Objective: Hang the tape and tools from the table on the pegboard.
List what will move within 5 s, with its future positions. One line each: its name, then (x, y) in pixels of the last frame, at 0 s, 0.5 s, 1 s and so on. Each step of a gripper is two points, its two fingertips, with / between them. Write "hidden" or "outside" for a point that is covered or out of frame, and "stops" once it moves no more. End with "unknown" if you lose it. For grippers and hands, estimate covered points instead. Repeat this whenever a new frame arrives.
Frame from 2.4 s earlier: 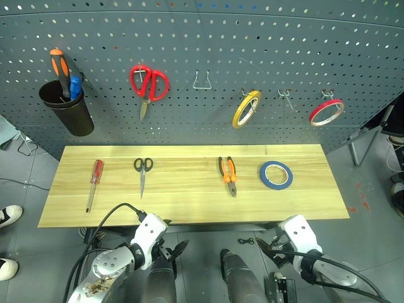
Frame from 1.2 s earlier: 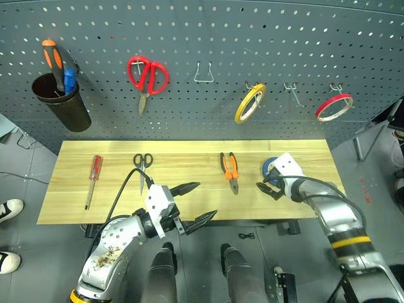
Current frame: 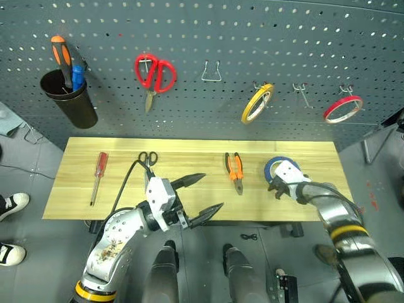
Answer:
blue tape roll: (281, 171) (299, 128) (307, 103) (289, 102) (278, 101) (284, 104) (300, 105) (295, 103) (300, 102) (306, 103) (305, 104)
orange and black pliers: (235, 173) (233, 172) (232, 171) (228, 170) (227, 170) (230, 171) (228, 168) (213, 150) (203, 75) (202, 18) (204, 22)
red-handled screwdriver: (98, 177) (97, 178) (95, 180) (91, 182) (90, 181) (92, 180) (93, 178) (94, 177) (94, 176) (96, 175) (97, 174)
left gripper: (206, 174)/(224, 203) (214, 159)/(232, 188) (212, 155)/(231, 184) (194, 172)/(212, 196) (172, 189)/(189, 210) (168, 191)/(187, 211) (168, 188)/(188, 208) (167, 182)/(188, 202) (162, 141)/(188, 159) (157, 114)/(186, 130) (156, 114)/(185, 130)
right gripper: (276, 179)/(270, 184) (287, 143)/(280, 149) (291, 122)/(281, 130) (273, 147)/(257, 156) (249, 155)/(229, 169) (239, 159)/(223, 167) (232, 160)/(219, 166) (220, 145)/(204, 151) (213, 58)/(187, 74) (210, 2)/(179, 11) (212, 6)/(182, 16)

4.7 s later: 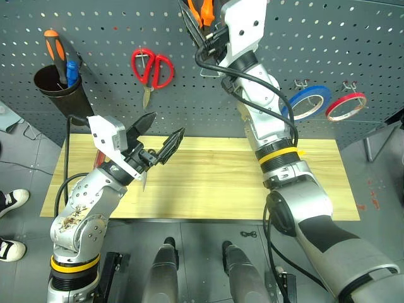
blue tape roll: (306, 104) (302, 104) (295, 104) (298, 104) (299, 104) (299, 104) (296, 105) (298, 105) (304, 104) (305, 104) (308, 105)
orange and black pliers: (203, 10) (205, 28) (207, 41) (211, 49) (216, 53) (214, 54) (215, 54) (214, 54) (213, 54) (215, 54) (217, 54)
black-handled scissors: (146, 166) (147, 166) (147, 165) (148, 165) (148, 165) (147, 165) (147, 165) (146, 165) (150, 157) (168, 113) (157, 61)
left gripper: (156, 112)/(184, 128) (157, 115)/(185, 131) (158, 119)/(186, 135) (150, 127)/(178, 141) (141, 138)/(169, 147) (128, 161)/(155, 166) (131, 171)/(156, 173) (137, 169)/(155, 168) (145, 162)/(149, 163) (161, 124)/(166, 128) (152, 81)/(158, 84)
right gripper: (210, 0)/(179, 0) (215, 12)/(185, 24) (220, 28)/(193, 45) (227, 53)/(198, 78) (231, 86)/(209, 113) (218, 143)/(208, 170) (202, 145)/(195, 176) (205, 142)/(197, 171) (213, 134)/(203, 163) (236, 101)/(219, 132) (233, 81)/(215, 115)

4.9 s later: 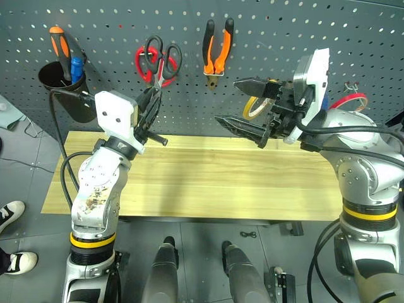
blue tape roll: (304, 105) (306, 105) (302, 105) (300, 105) (311, 106) (310, 104) (308, 103) (304, 102) (311, 101) stops
orange and black pliers: (217, 54) (217, 54) (217, 54) (214, 54) (223, 53) (222, 50) (221, 48) (220, 45) (220, 45) (224, 44) (227, 43)
black-handled scissors: (160, 69) (155, 69) (153, 78) (151, 80) (157, 78) (155, 75) (153, 72) (149, 70) (153, 70) stops
red-handled screwdriver: hidden hidden hidden hidden (101, 169) (100, 168) (99, 166) (97, 162) (114, 140) (88, 57) (58, 9)
left gripper: (155, 87)/(161, 90) (150, 86)/(156, 90) (147, 93)/(153, 97) (114, 141)/(144, 148) (88, 155)/(118, 157) (91, 158)/(112, 159) (94, 161)/(106, 162) (93, 160)/(100, 161) (110, 144)/(119, 146) (85, 57)/(94, 58) (53, 6)/(61, 7)
right gripper: (233, 83)/(215, 117) (234, 81)/(215, 114) (234, 80)/(216, 114) (210, 117)/(196, 146) (157, 126)/(144, 158) (164, 126)/(150, 157) (170, 127)/(157, 156) (187, 129)/(172, 157) (206, 104)/(188, 134) (196, 45)/(173, 75) (187, 3)/(159, 28)

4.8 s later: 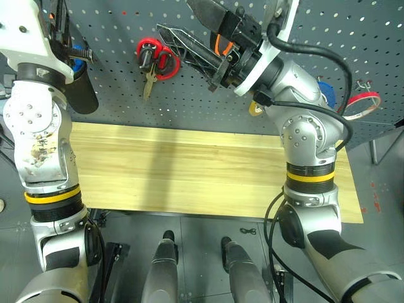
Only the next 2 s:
red-handled screwdriver: (58, 9) hidden hidden (71, 69) (72, 70)
left gripper: (55, 0)/(63, 0) (50, 16)/(58, 17) (48, 26)/(68, 26) (59, 28)/(97, 37) (73, 33)/(117, 51)
right gripper: (186, 0)/(157, 25) (189, 7)/(161, 32) (191, 13)/(163, 38) (214, 47)/(191, 74) (234, 73)/(211, 101)

